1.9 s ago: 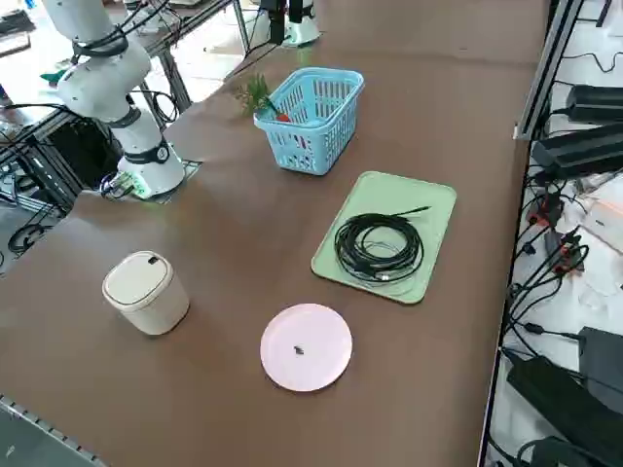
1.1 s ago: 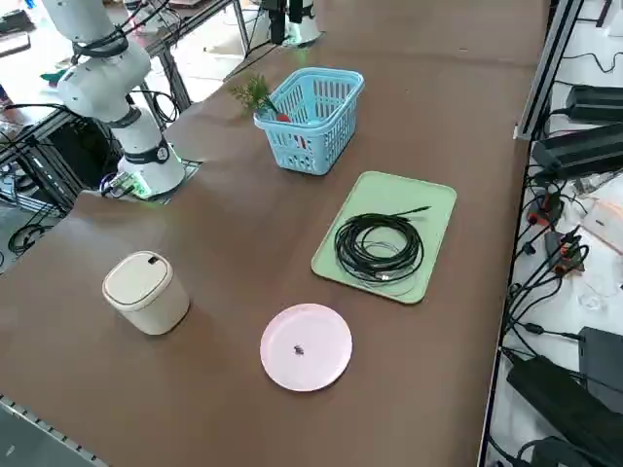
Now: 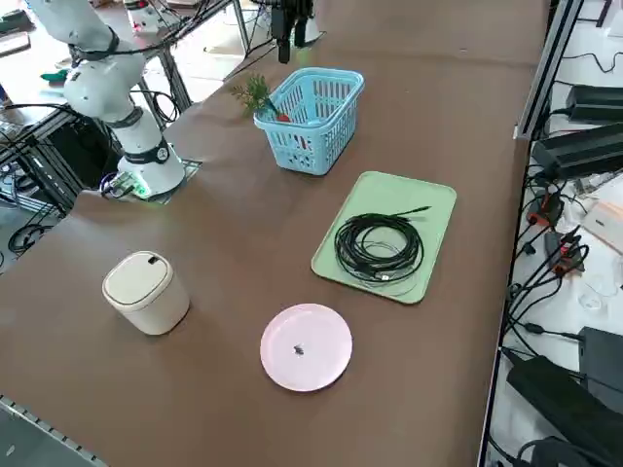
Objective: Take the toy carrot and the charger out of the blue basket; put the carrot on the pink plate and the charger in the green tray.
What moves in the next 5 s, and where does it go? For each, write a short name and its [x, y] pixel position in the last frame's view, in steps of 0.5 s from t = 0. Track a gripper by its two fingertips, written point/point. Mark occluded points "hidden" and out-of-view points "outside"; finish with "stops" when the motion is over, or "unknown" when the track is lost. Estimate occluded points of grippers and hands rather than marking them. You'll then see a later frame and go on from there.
toy carrot with green leaves: [275, 114] [275, 114] [275, 114] [275, 114] [275, 114] [275, 114] [275, 115] [274, 116] [276, 114] [278, 93] [279, 66]
gripper: [284, 64]/[300, 48] [292, 85]/[307, 70] [292, 101]/[306, 85] [286, 118]/[298, 103] [283, 126]/[296, 111] [283, 129]/[295, 115] [278, 133]/[291, 119] [279, 134]/[290, 123] [284, 132]/[289, 125] [288, 111]/[294, 105] [289, 73]/[296, 68]

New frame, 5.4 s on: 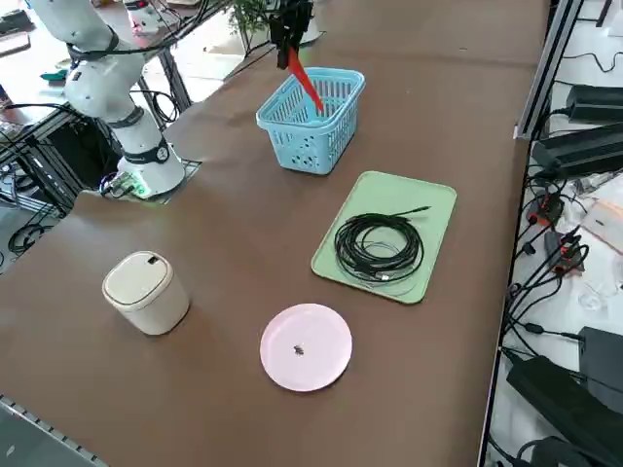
toy carrot with green leaves: [280, 46] [273, 123] [266, 200] [264, 263] [275, 286] [286, 308] [290, 331] [291, 349] stops
gripper: [284, 68]/[292, 63] [268, 119]/[277, 112] [271, 212]/[279, 200] [294, 283]/[300, 268] [319, 304]/[322, 287] [316, 319]/[319, 302] [316, 327]/[319, 305] [312, 335]/[318, 298] [319, 319]/[324, 280] [319, 213]/[328, 180] [331, 133]/[345, 110]

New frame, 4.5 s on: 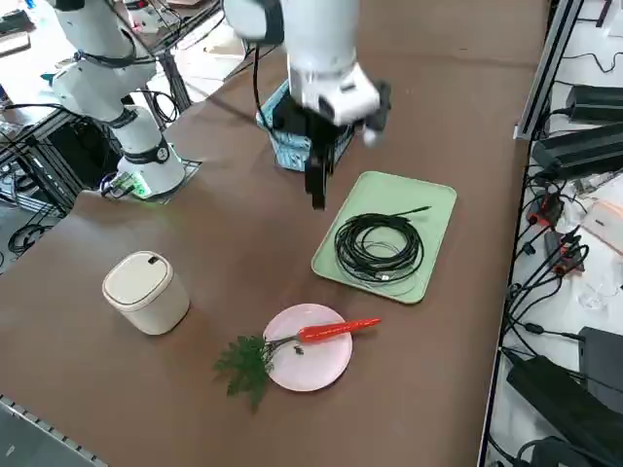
gripper: [319, 213]/[328, 180] [331, 133]/[345, 110] [328, 113]/[343, 97] [308, 109]/[325, 93] [314, 115]/[330, 100] [318, 129]/[334, 113] [319, 136]/[335, 121] [319, 142]/[333, 127] [319, 144]/[332, 130] [321, 145]/[329, 136] [324, 143]/[327, 140]

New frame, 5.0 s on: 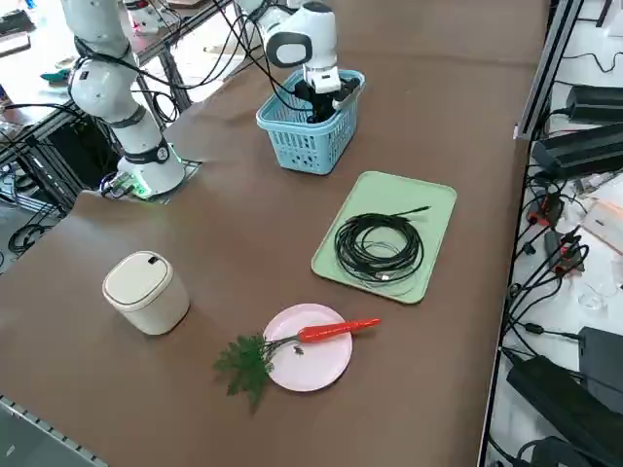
pale blue charger with white cable: hidden hidden [326, 119] [319, 75] [340, 96] [361, 117] [383, 138] [384, 151] [385, 164] [385, 178] [383, 194]
gripper: [324, 143]/[327, 140] [329, 134]/[330, 133] [328, 110]/[329, 109] [320, 65]/[321, 65] [332, 31]/[332, 31] [353, 78]/[353, 78] [383, 127]/[383, 126] [393, 148]/[394, 148] [391, 159]/[392, 159] [389, 170]/[389, 169] [388, 183]/[389, 177]

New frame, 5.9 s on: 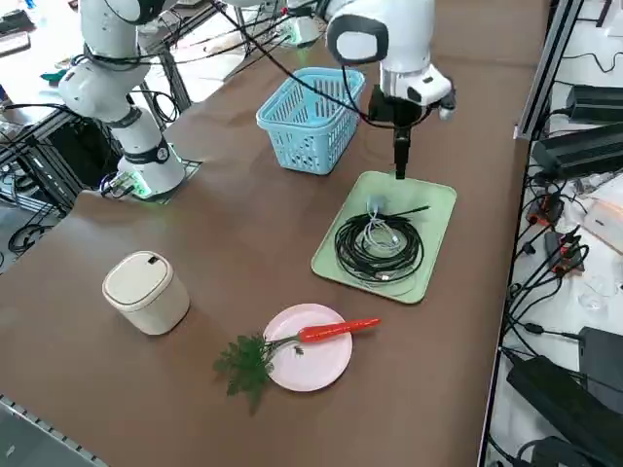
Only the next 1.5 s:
gripper: [400, 177]/[401, 153] [368, 116]/[376, 94] [315, 57]/[333, 37] [317, 72]/[334, 51]

